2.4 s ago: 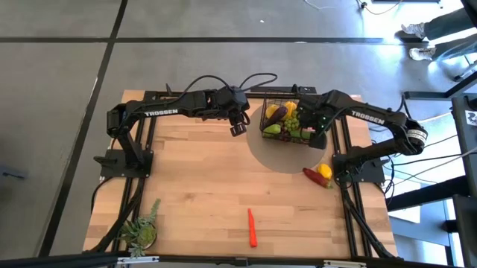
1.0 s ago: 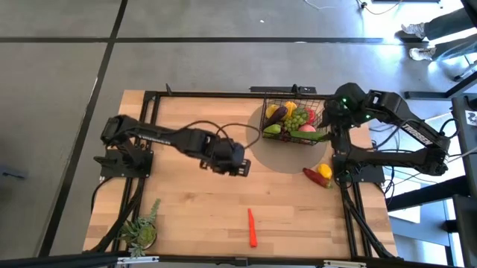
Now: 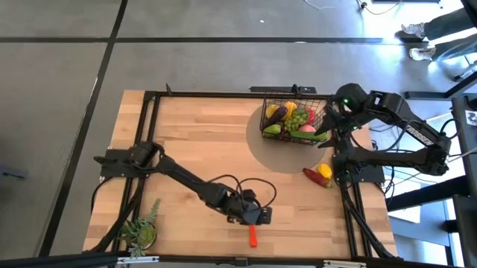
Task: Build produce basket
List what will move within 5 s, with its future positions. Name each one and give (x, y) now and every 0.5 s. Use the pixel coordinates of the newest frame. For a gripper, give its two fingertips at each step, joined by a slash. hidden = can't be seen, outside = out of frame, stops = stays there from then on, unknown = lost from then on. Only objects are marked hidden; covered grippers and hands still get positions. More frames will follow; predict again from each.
orange carrot: (252, 229) (252, 229) (252, 229) (252, 229) (252, 228) (254, 226) (254, 225) (256, 216) (263, 187) (261, 137) (268, 100)
robot's left gripper: (261, 222)/(266, 222) (252, 221)/(258, 221) (250, 216)/(256, 215) (249, 216)/(254, 215) (249, 216)/(255, 216) (252, 219)/(257, 218) (251, 219)/(255, 218) (256, 211)/(256, 211) (265, 185)/(265, 185) (266, 130)/(266, 130) (271, 94)/(271, 95)
robot's right gripper: (318, 147)/(314, 136) (319, 148)/(314, 137) (319, 148)/(314, 137) (319, 148)/(314, 137) (319, 148)/(314, 137) (319, 148)/(314, 137) (319, 148)/(314, 137) (319, 148)/(314, 137) (317, 146)/(313, 135) (309, 129)/(309, 117) (306, 117)/(309, 105)

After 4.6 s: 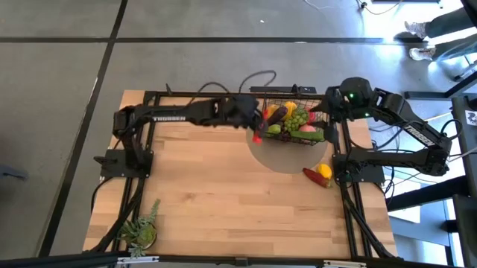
orange carrot: (261, 126) (268, 102) (272, 109) (271, 114) stops
robot's left gripper: (265, 121)/(265, 121) (273, 94)/(273, 95) (277, 104)/(277, 104) (276, 108)/(277, 109) (272, 107)/(275, 111) (274, 102)/(276, 106) (259, 112)/(260, 117) stops
robot's right gripper: (308, 124)/(309, 113) (307, 117)/(310, 106) (306, 117)/(309, 105) (306, 117)/(309, 105) (306, 117)/(309, 105) (321, 122)/(324, 110) (326, 155)/(326, 146) (317, 168)/(323, 161) (310, 173)/(316, 166) (310, 177)/(316, 170) (311, 177)/(315, 173)

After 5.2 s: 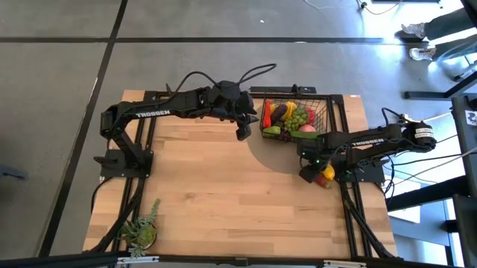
dark red sweet potato: (317, 178) (309, 173) (307, 157) (310, 130) (306, 117) (299, 119) (295, 123) stops
robot's right gripper: (311, 176)/(312, 174) (303, 172)/(305, 170) (302, 157)/(303, 155) (301, 128)/(302, 127) (301, 118)/(302, 116) (294, 122)/(295, 120) (291, 126)/(292, 125) (290, 129)/(292, 122) (294, 129)/(298, 122) (308, 142)/(314, 138) (329, 166)/(338, 163)

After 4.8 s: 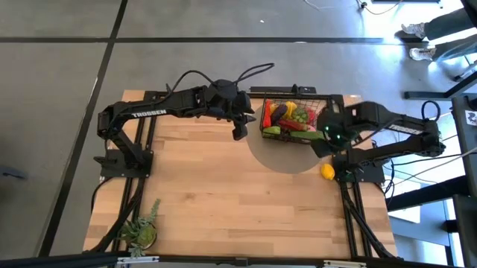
robot's right gripper: (321, 154)/(329, 152) (330, 171)/(337, 168) (321, 169)/(327, 164) (322, 170)/(327, 165) (322, 169)/(325, 163) (322, 173)/(327, 168) (319, 178)/(324, 174) (319, 176)/(323, 171) (320, 170)/(325, 166) (321, 174)/(324, 168) (324, 174)/(329, 169)

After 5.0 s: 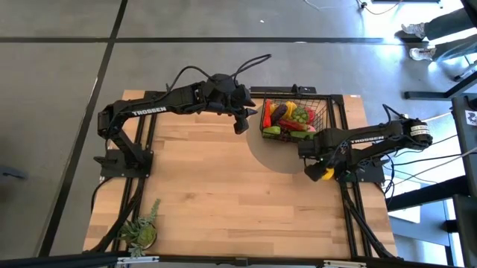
robot's right gripper: (324, 174)/(329, 169) (321, 175)/(325, 170) (311, 177)/(315, 172) (322, 178)/(328, 174) (331, 176)/(336, 171) (323, 176)/(329, 171) (323, 178)/(329, 174) (305, 180)/(311, 177) (320, 173)/(327, 170) (321, 177)/(327, 172) (324, 180)/(325, 173)

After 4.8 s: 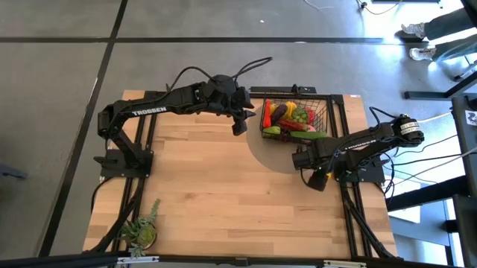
robot's left gripper: (254, 107)/(255, 113) (254, 107)/(255, 113) (253, 121)/(253, 126) (251, 128)/(250, 134) (250, 119)/(250, 125) stops

